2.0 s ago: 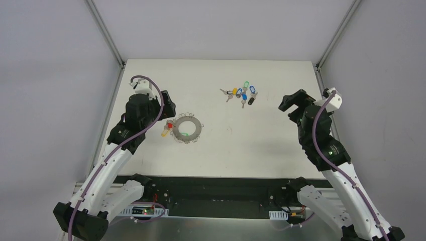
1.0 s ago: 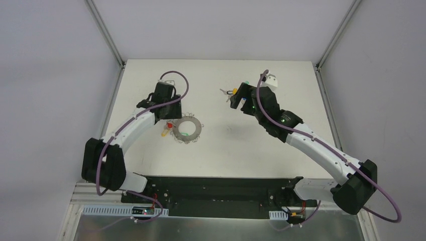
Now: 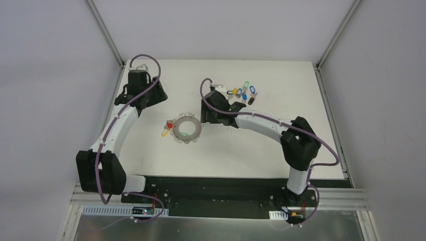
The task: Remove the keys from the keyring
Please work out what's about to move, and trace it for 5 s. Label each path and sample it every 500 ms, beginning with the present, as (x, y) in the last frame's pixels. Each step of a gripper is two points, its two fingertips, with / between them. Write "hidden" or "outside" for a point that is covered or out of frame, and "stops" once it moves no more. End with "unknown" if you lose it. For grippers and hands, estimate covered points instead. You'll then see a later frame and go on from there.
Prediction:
large metal keyring disc: (187, 128) (187, 128) (187, 128) (205, 124) (235, 130) (245, 132) (246, 132) (246, 133) (239, 121) (230, 101) (227, 83)
key with red tag: (169, 125) (169, 125) (170, 125) (194, 126) hidden hidden hidden (262, 129) (251, 129) (229, 122) (211, 96)
key with yellow tag: (165, 131) (165, 131) (165, 131) (188, 133) (237, 135) (251, 136) (251, 136) (250, 138) (239, 132) (222, 120) (208, 103)
key with green tag: (183, 134) (183, 134) (184, 134) (194, 137) (239, 145) (253, 148) (253, 148) (252, 151) (237, 142) (214, 122) (205, 102)
robot's left gripper: (156, 100)/(166, 96) (157, 99)/(167, 95) (157, 99)/(168, 95) (162, 101)/(173, 97) (179, 106)/(188, 102) (181, 105)/(190, 101) (181, 105)/(190, 100) (182, 105)/(190, 100) (183, 104)/(191, 99) (186, 91)/(191, 91) (193, 93)/(199, 96)
robot's right gripper: (203, 118)/(216, 118) (195, 125)/(207, 123) (201, 126)/(205, 126) (210, 117)/(214, 116) (223, 106)/(227, 106) (228, 107)/(243, 108) (223, 129)/(236, 128) (231, 137)/(234, 136) (231, 114)/(231, 114) (233, 88)/(234, 88) (237, 69)/(238, 69)

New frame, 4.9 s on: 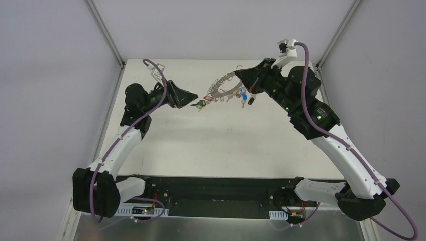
large metal keyring disc: (226, 85) (234, 75) (226, 82) (217, 89) (212, 93) (218, 112) (205, 125) (202, 122) (200, 119) (199, 117) (203, 111)
key with red tag: (208, 99) (228, 87) (221, 97) (213, 107) (215, 116) (204, 131) (206, 142) (205, 141) hidden hidden (212, 122)
key with yellow tag: (203, 106) (232, 90) (221, 99) (210, 109) (205, 113) (202, 120) (203, 132) (201, 130) hidden hidden (204, 133)
key with green tag: (199, 105) (231, 89) (219, 97) (206, 106) (200, 111) (200, 112) (203, 123) (201, 120) (199, 119) (198, 119) (205, 125)
robot's left gripper: (191, 91)/(197, 94) (197, 99)/(204, 109) (199, 102)/(207, 114) (200, 103)/(207, 115) (204, 110)/(204, 111) (204, 112)/(204, 113) (208, 124)/(208, 124) (206, 122)/(206, 122) (202, 118)/(202, 118) (203, 119)/(203, 120) (203, 117)/(206, 124)
robot's right gripper: (238, 71)/(238, 71) (233, 69)/(233, 69) (223, 77)/(223, 77) (216, 82)/(216, 82) (216, 82)/(216, 82) (222, 91)/(235, 88) (226, 137)/(235, 120) (214, 136)/(219, 121) (197, 133)/(202, 123) (203, 125)/(205, 123) (209, 119)/(210, 117)

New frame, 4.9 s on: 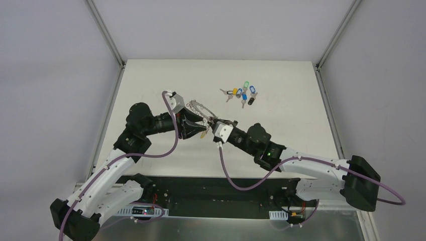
large metal keyring disc: (203, 112) (206, 109) (204, 110) (202, 112) (206, 113) (211, 122) (204, 130) (206, 135) (211, 135) (211, 147) (210, 148)
key with red tag: (212, 123) (214, 122) (213, 123) (212, 125) (215, 126) (219, 134) hidden hidden (218, 147) (219, 155) (212, 159)
key with yellow tag: (203, 134) (211, 131) (210, 133) (209, 135) (210, 133) (213, 131) (197, 130) (204, 137) (214, 142) (217, 151) (210, 156)
key with green tag: (205, 125) (206, 125) (206, 127) (206, 129) (205, 125) (205, 119) (195, 123) (197, 126) (203, 128) (208, 132) (204, 132)
robot's left gripper: (203, 117)/(206, 124) (201, 116)/(206, 129) (205, 119)/(208, 132) (207, 121)/(209, 133) (209, 125)/(209, 125) (209, 121)/(209, 121) (198, 123)/(198, 123) (189, 109)/(189, 109) (204, 129)/(204, 129) (208, 131)/(209, 131) (207, 132)/(207, 132)
robot's right gripper: (208, 120)/(209, 118) (211, 117)/(212, 114) (209, 123)/(210, 120) (208, 122)/(209, 119) (213, 117)/(214, 114) (222, 122)/(234, 108) (228, 119)/(240, 107) (222, 120)/(231, 109) (211, 132)/(214, 122) (210, 135)/(212, 127) (208, 135)/(208, 135)

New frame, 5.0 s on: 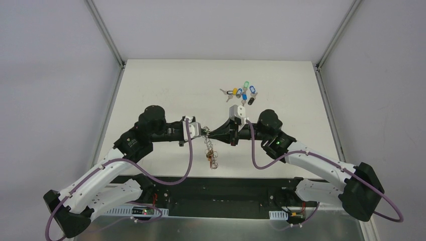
large metal keyring disc: (210, 148) (212, 139) (215, 134) (214, 131) (214, 127) (212, 133) (211, 138) (212, 138) (212, 141) (211, 142) (210, 145)
key with red tag: (212, 159) (206, 156) (219, 151) (214, 146) (220, 142) (220, 145) (219, 149) (225, 145) (218, 152) (216, 156) (216, 159)
key with yellow tag: (209, 156) (206, 149) (215, 145) (212, 139) (217, 136) (219, 140) (220, 144) (222, 142) (214, 146) (214, 150) (213, 154)
key with green tag: (204, 132) (205, 130) (204, 128) (205, 125) (203, 123) (204, 124) (204, 125) (205, 128) (207, 130) (207, 132) (206, 135)
robot's left gripper: (207, 131)/(207, 132) (207, 128)/(207, 129) (207, 127)/(207, 127) (208, 125)/(208, 125) (207, 123)/(207, 123) (207, 122)/(207, 122) (206, 124)/(206, 124) (207, 128)/(207, 128) (208, 129)/(208, 130) (208, 131)/(208, 131) (208, 134)/(208, 134)
robot's right gripper: (208, 135)/(208, 135) (211, 131)/(211, 131) (214, 126)/(214, 126) (213, 119)/(213, 119) (214, 117)/(214, 117) (212, 112)/(212, 112) (211, 108)/(218, 103) (215, 123)/(221, 113) (211, 137)/(214, 126) (213, 134)/(215, 126) (211, 139)/(213, 130)

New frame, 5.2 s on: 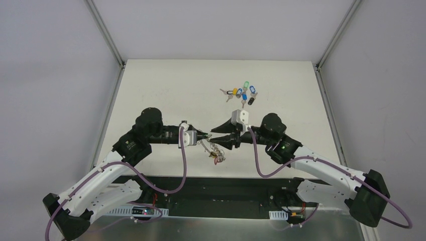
large metal keyring disc: (210, 146) (209, 150) (206, 150) (206, 145) (203, 140) (204, 142) (206, 144) (205, 147) (207, 142) (208, 138) (204, 137)
key with red tag: (216, 160) (217, 161) (216, 159) (215, 155) (219, 141) (219, 147) (217, 155) (217, 157) (221, 148) (222, 142) (219, 142)
key with yellow tag: (213, 155) (213, 155) (213, 152) (213, 148) (214, 140) (213, 145) (213, 151) (213, 151) (216, 143) (216, 139) (213, 141)
key with green tag: (206, 136) (203, 136) (201, 132) (201, 128) (200, 128) (202, 131) (203, 134) (201, 133) (200, 128) stops
robot's left gripper: (208, 135)/(208, 135) (207, 135)/(207, 135) (204, 132)/(204, 132) (202, 127)/(202, 127) (202, 126)/(202, 126) (204, 129)/(204, 130) (205, 133)/(205, 133) (204, 132)/(204, 132) (201, 126)/(201, 127) stops
robot's right gripper: (210, 139)/(211, 131) (207, 137)/(207, 136) (206, 135)/(206, 135) (208, 127)/(208, 127) (212, 116)/(212, 116) (212, 134)/(213, 125) (207, 139)/(207, 131) (204, 136)/(203, 133) (205, 129)/(205, 129) (211, 113)/(211, 112) (211, 133)/(211, 122)

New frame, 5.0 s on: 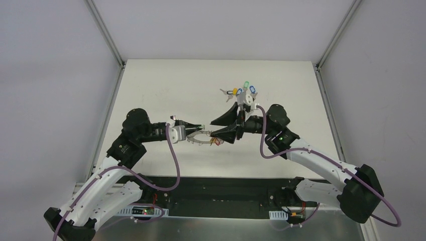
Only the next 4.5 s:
robot's right gripper: (210, 134)/(211, 123) (202, 139)/(202, 128) (201, 130)/(201, 130) (207, 120)/(207, 119) (211, 122)/(213, 113) (204, 139)/(205, 126) (199, 136)/(200, 128) (200, 128)/(202, 123) (198, 123)/(200, 121) (213, 132)/(217, 119)

